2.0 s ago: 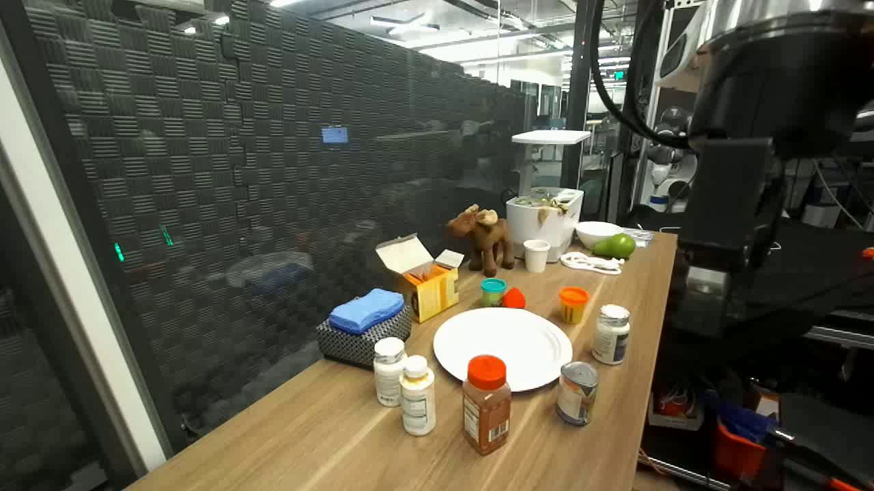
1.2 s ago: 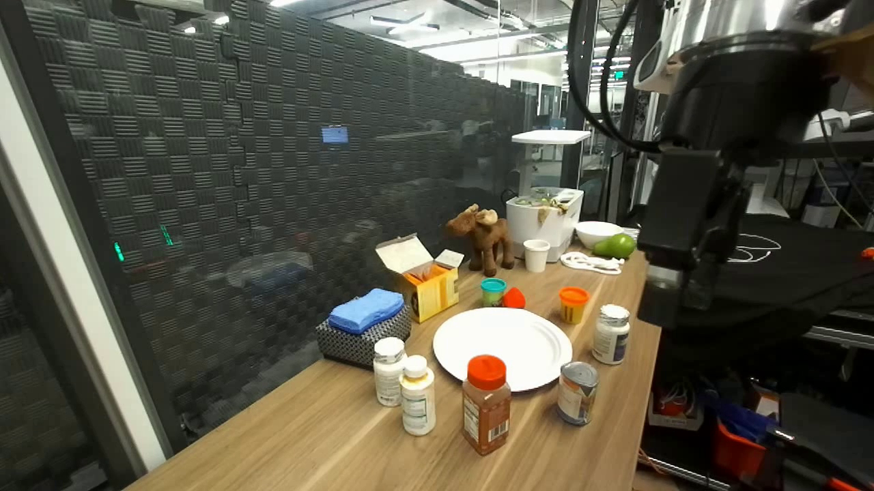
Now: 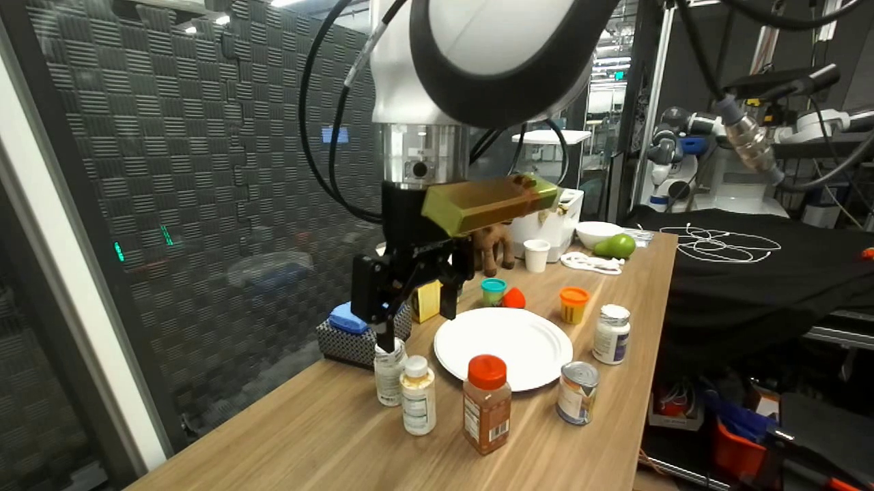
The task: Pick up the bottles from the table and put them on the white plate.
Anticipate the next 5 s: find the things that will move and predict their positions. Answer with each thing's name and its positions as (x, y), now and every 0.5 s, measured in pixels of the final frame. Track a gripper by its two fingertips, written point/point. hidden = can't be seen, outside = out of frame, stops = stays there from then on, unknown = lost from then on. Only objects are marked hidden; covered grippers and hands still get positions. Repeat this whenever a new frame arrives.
white pill bottle with blue label: (391, 372) (391, 372) (391, 372) (389, 370) (405, 341) (437, 297) (478, 323) (479, 320) (473, 315) stops
gripper: (446, 316)/(389, 346) (419, 347)/(363, 380) (412, 333)/(359, 361) (400, 348)/(372, 363) (399, 316)/(373, 327) (451, 278)/(427, 285) (489, 306)/(467, 314) (490, 304)/(468, 310) (483, 298)/(461, 302) (485, 300)/(463, 303) (484, 283)/(442, 292)

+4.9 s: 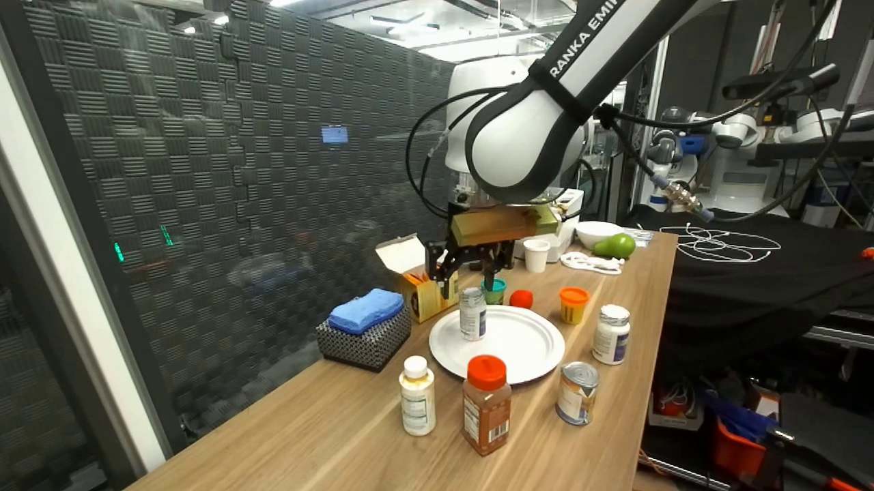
gripper: (486, 290)/(448, 297) (440, 267)/(385, 280) (430, 340)/(373, 373) (446, 346)/(396, 386) (439, 356)/(392, 393) (421, 354)/(401, 368) (408, 344)/(406, 346) (422, 331)/(395, 349) (447, 336)/(398, 372) (440, 356)/(408, 381) (426, 354)/(411, 365)

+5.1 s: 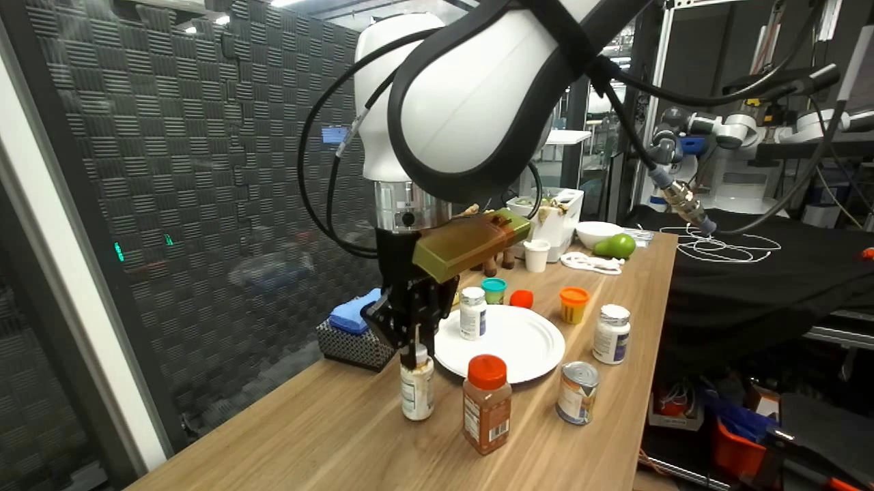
white pill bottle with yellow trim: (417, 383) (428, 321) (456, 328) (470, 330) (466, 322) (465, 326) (464, 326) (464, 326) (464, 326) (464, 326) hidden
gripper: (426, 352)/(410, 363) (437, 294)/(421, 301) (471, 288)/(456, 295) (481, 310)/(467, 317) (474, 295)/(459, 300) (474, 305)/(458, 311) (476, 273)/(433, 283) (474, 266)/(413, 281) (503, 324)/(443, 352) (513, 350)/(455, 382) (506, 372)/(470, 394)

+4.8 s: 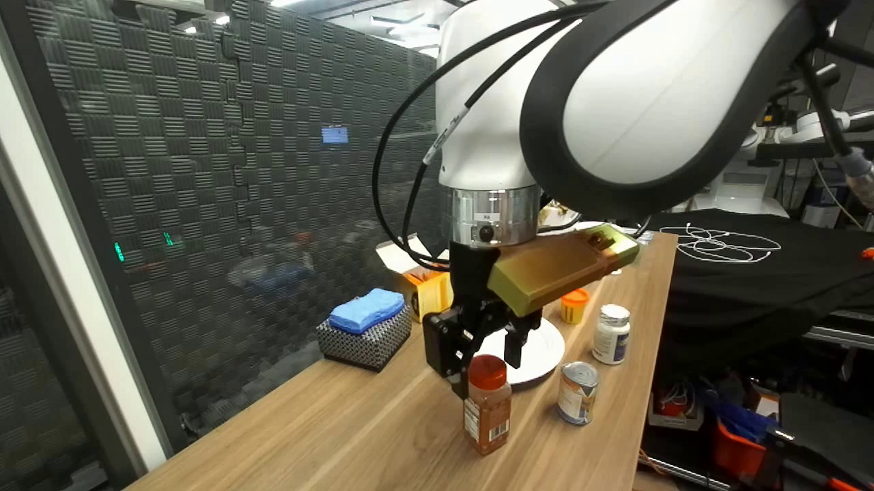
spice jar with red lid: (486, 405) (481, 379) (484, 349) (503, 316) (494, 322) (485, 327) (480, 332) (478, 336) stops
gripper: (510, 363)/(461, 392) (502, 374)/(473, 392) (499, 311)/(470, 322) (526, 295)/(499, 303) (525, 311)/(500, 320) (508, 312)/(483, 320) (493, 319)/(470, 330) (502, 314)/(467, 335) (535, 288)/(491, 308) (586, 338)/(540, 362) (605, 361)/(557, 387)

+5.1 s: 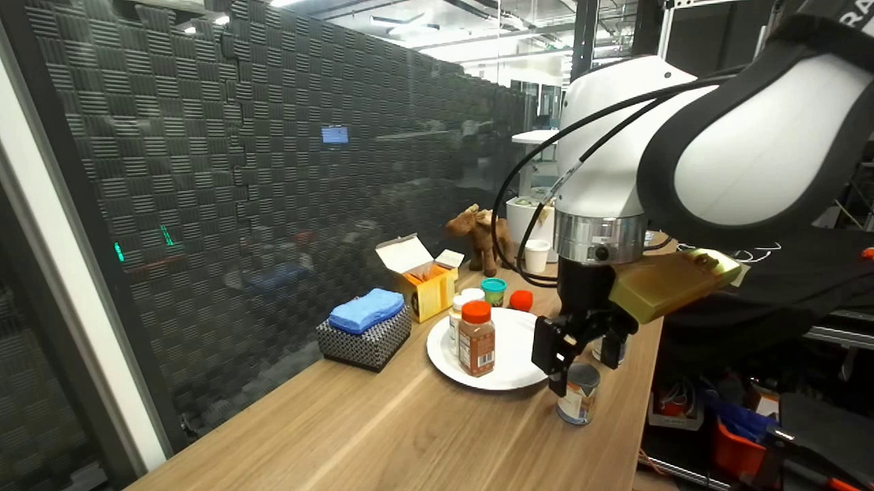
small tin can: (576, 393) (579, 388) (557, 358) (525, 327) (517, 342) (511, 353) stops
gripper: (606, 365)/(559, 391) (595, 377)/(572, 390) (574, 345)/(553, 356) (539, 316)/(520, 327) (530, 337)/(515, 349) (521, 340)/(507, 352) (526, 333)/(500, 356) (524, 296)/(492, 319) (542, 251)/(504, 263) (546, 255)/(506, 260) (524, 268)/(485, 273)

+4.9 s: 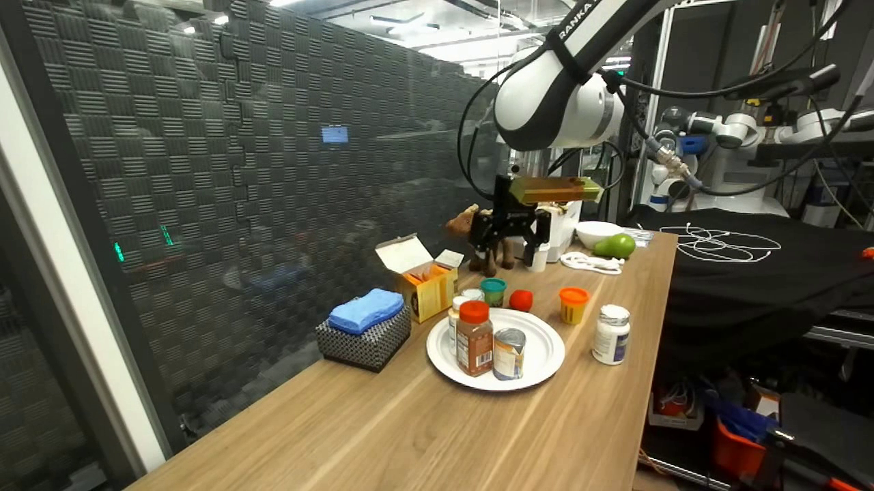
play-dough tub with teal lid: (493, 293) (493, 293) (493, 293) (492, 291) (488, 274) (491, 280) (503, 287) (517, 289) (517, 295) (509, 312) (500, 308)
gripper: (527, 265)/(487, 271) (518, 282)/(479, 290) (514, 289)/(479, 297) (504, 293)/(483, 298) (503, 280)/(480, 283) (503, 274)/(477, 274) (515, 300)/(486, 297) (532, 293)/(505, 286) (529, 298)/(502, 290) (521, 320)/(495, 312) (510, 315)/(486, 306)

